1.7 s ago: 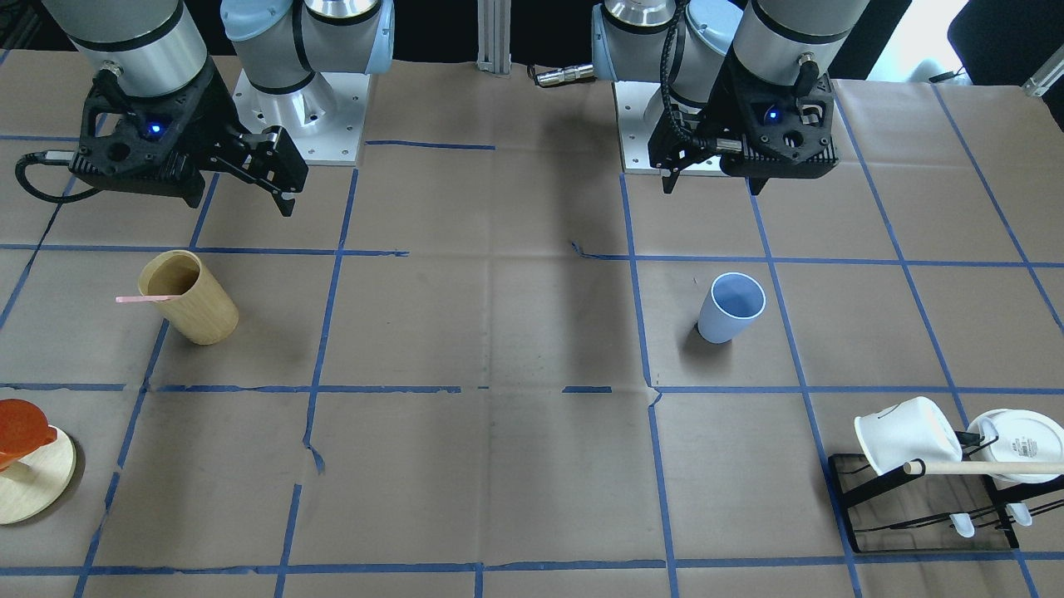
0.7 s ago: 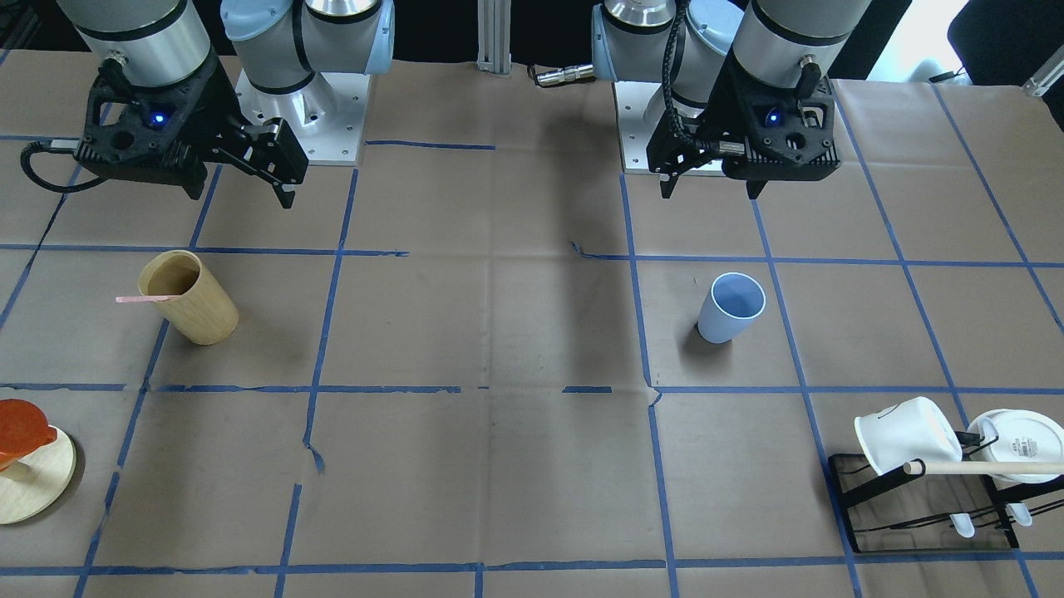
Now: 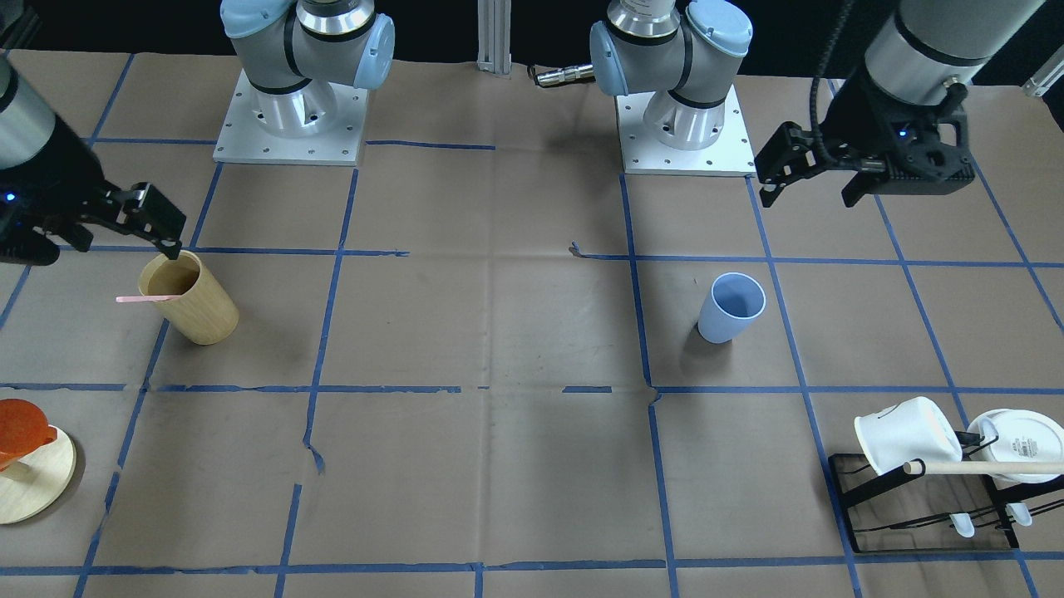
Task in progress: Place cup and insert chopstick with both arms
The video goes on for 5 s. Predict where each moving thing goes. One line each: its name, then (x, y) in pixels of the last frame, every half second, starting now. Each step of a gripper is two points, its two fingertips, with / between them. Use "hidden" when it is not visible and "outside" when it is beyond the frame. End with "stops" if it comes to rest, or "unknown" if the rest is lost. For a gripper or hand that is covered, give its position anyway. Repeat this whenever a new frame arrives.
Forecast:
light blue cup: (730, 307) (730, 307) (730, 307) (730, 307) (730, 307) (731, 306) (732, 306) (733, 305) (728, 296) (724, 287) (704, 283)
robot's left gripper: (840, 201)/(765, 201) (871, 217)/(799, 212) (847, 258)/(782, 254) (814, 282)/(755, 279) (792, 293)/(736, 289) (774, 299)/(742, 297) (762, 302)/(754, 302) (760, 302)/(758, 302) (769, 298)/(766, 298) (775, 276)/(772, 277) (738, 271)/(735, 271)
robot's right gripper: (176, 252)/(93, 245) (158, 291)/(79, 293) (176, 303)/(104, 307) (181, 290)/(109, 294) (174, 292)/(106, 295) (174, 297)/(111, 297) (168, 295)/(126, 295) (159, 295)/(137, 295) (156, 296)/(141, 296) (151, 296)/(142, 296) (146, 293)/(139, 293)

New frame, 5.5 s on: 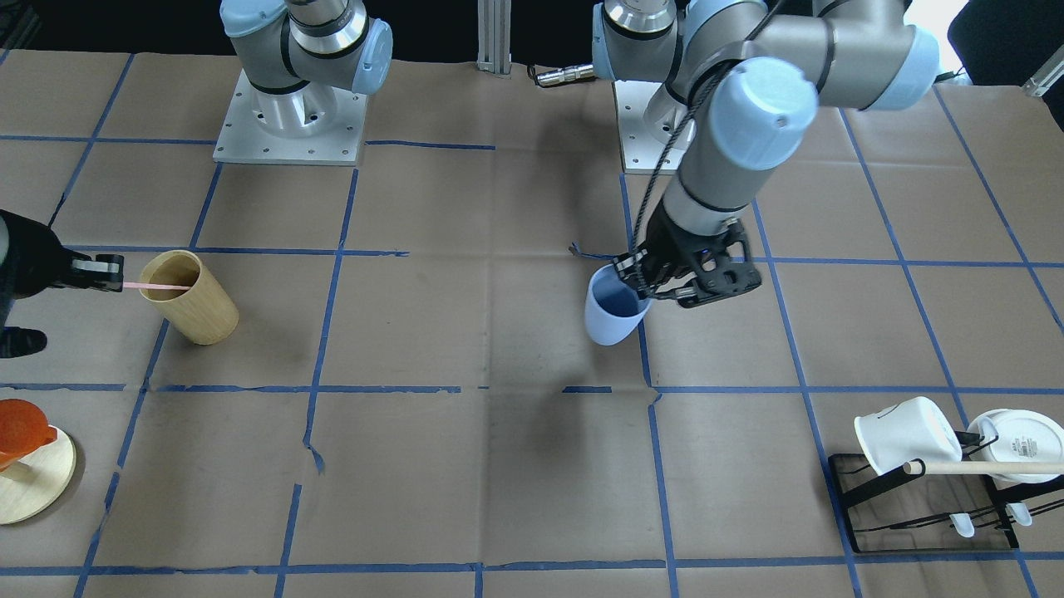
light blue cup: (615, 306) (556, 334) (497, 363) stops
pink chopstick: (143, 286) (135, 281) (126, 276) (207, 283) (289, 291) (367, 297) (402, 296) (429, 301) (445, 316) (456, 330) (456, 343)
robot's left gripper: (642, 292)/(639, 293) (558, 329)/(555, 330) (526, 349)/(523, 350) (520, 359)/(515, 360) (543, 347)/(496, 360) (598, 298)/(531, 309) (665, 231)/(591, 238) (706, 202)/(628, 203) (750, 201)/(673, 200) stops
robot's right gripper: (115, 282)/(108, 282) (63, 251)/(53, 250) (88, 239)/(77, 239) (209, 252)/(200, 252) (296, 272)/(287, 273) (352, 266)/(344, 267) (390, 261)/(382, 262) (419, 270)/(412, 270) (436, 288)/(429, 288) (443, 307)/(436, 308) (449, 319)/(440, 319)

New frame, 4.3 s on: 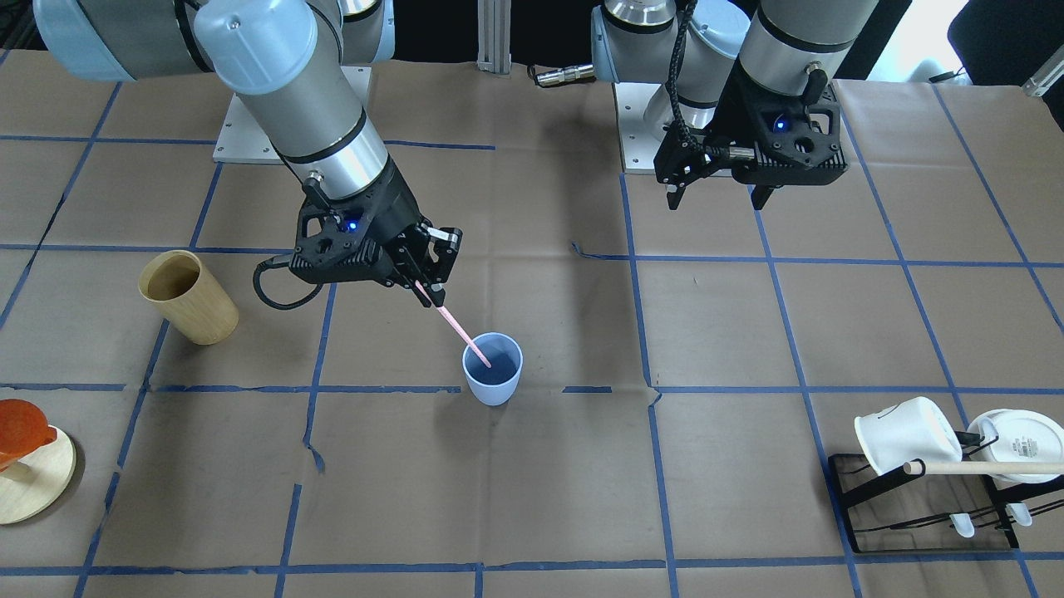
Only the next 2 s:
pink chopstick: (455, 326) (456, 338) (457, 351) stops
robot's right gripper: (440, 300)/(433, 301) (449, 316)/(440, 317) (463, 318)/(414, 319) (383, 288)/(306, 288) (279, 229)/(198, 223)

